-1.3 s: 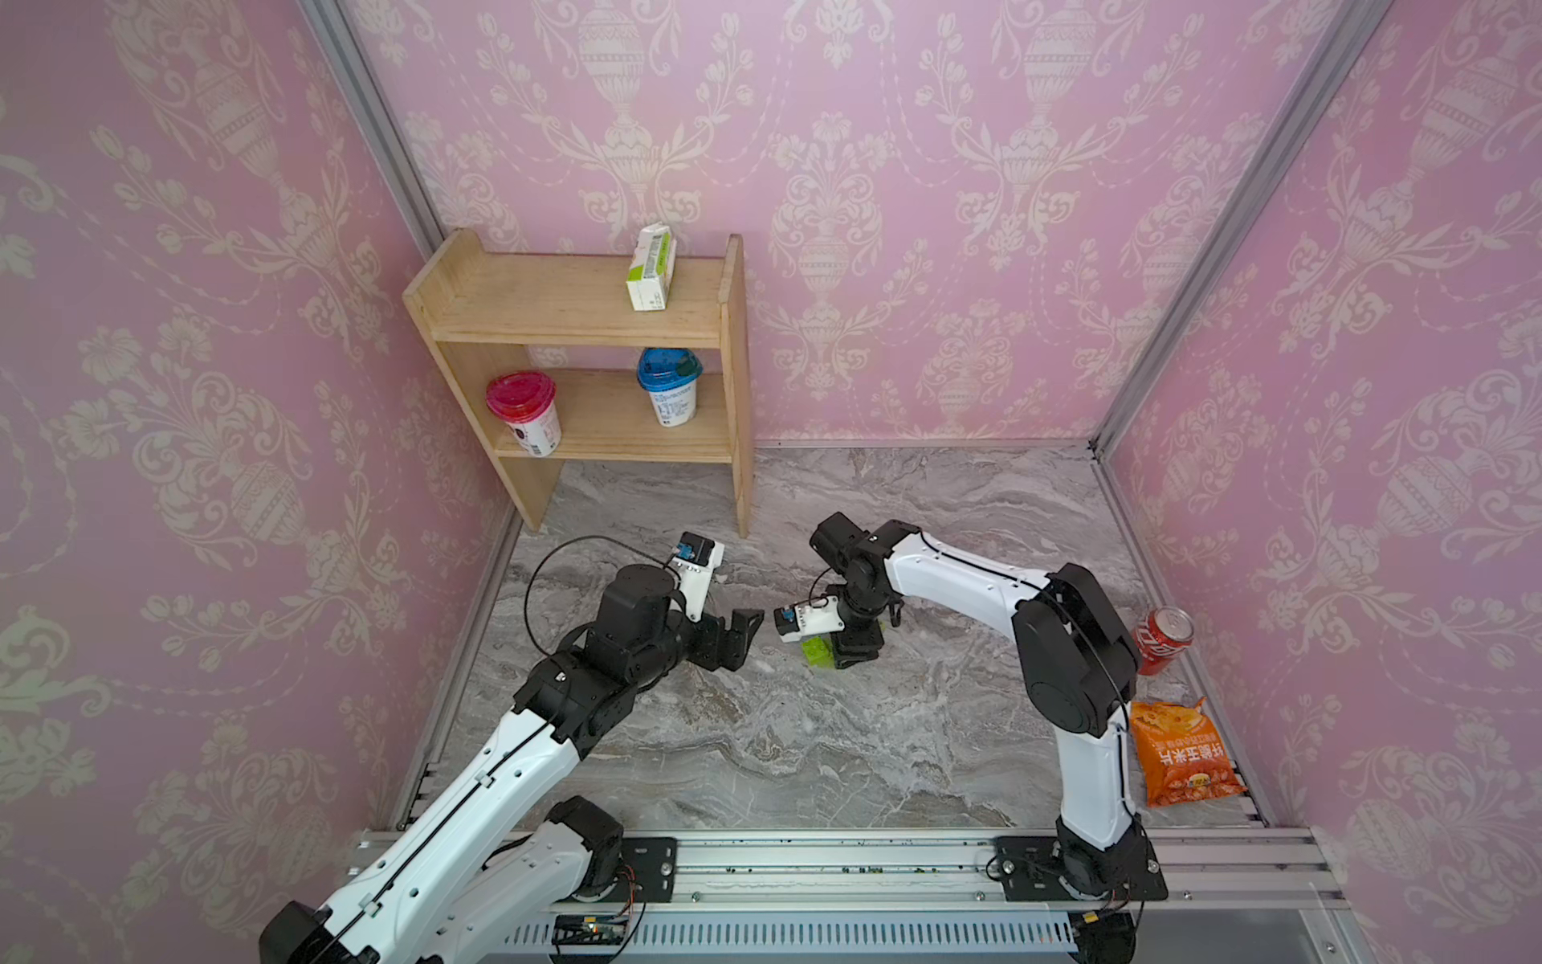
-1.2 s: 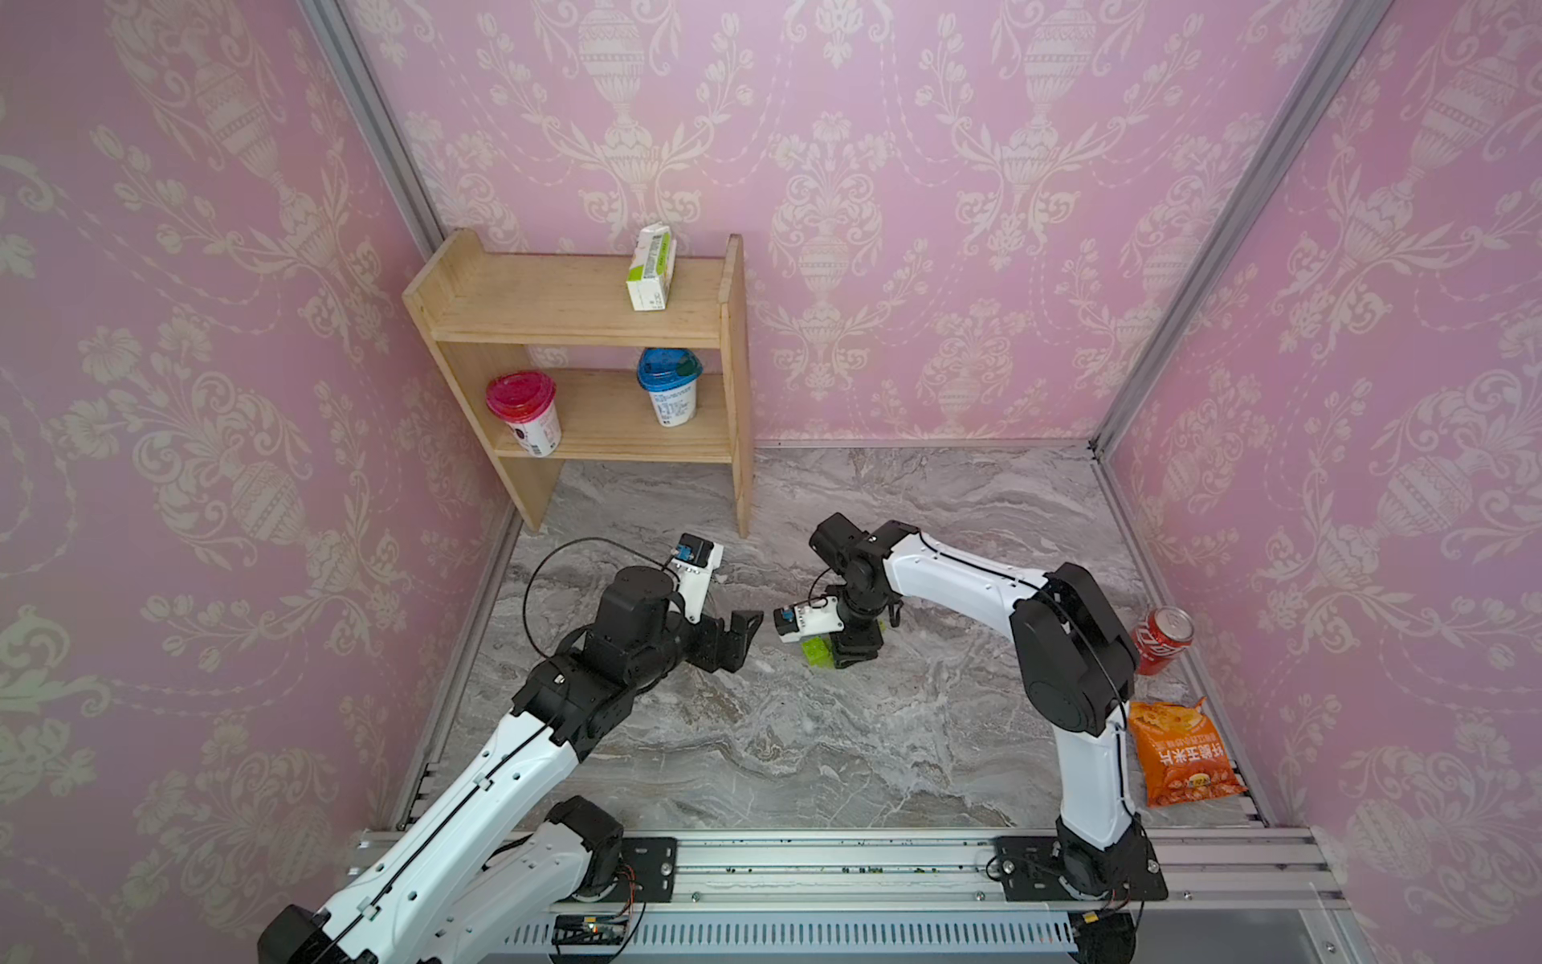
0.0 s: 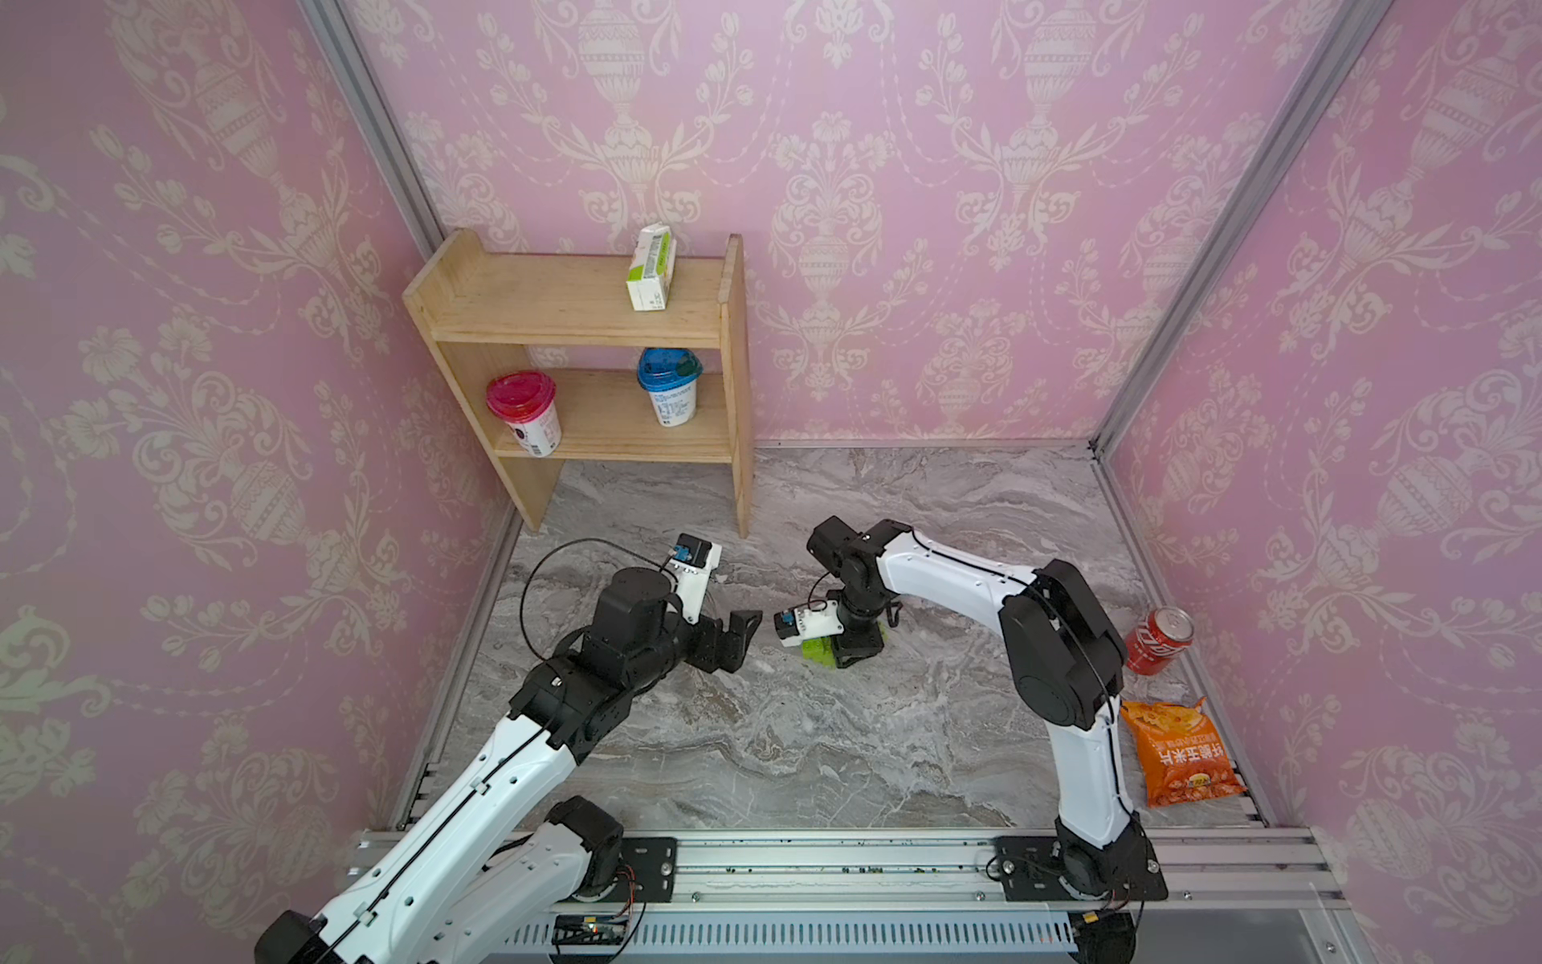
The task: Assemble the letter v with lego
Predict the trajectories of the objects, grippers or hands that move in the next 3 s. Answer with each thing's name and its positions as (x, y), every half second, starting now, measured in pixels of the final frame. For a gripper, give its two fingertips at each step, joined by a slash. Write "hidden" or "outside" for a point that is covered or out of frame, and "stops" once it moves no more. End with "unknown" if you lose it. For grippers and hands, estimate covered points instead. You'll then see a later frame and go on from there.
robot's left gripper: (705, 594)/(760, 616) (705, 594)/(759, 616) (704, 594)/(759, 616) (701, 593)/(756, 616) (646, 588)/(712, 602) (587, 617)/(649, 618) (595, 586)/(654, 586)
robot's right gripper: (842, 666)/(837, 644) (840, 664)/(836, 645) (837, 685)/(832, 669) (834, 686)/(828, 653) (882, 607)/(903, 564) (966, 624)/(1018, 610) (963, 573)/(1017, 565)

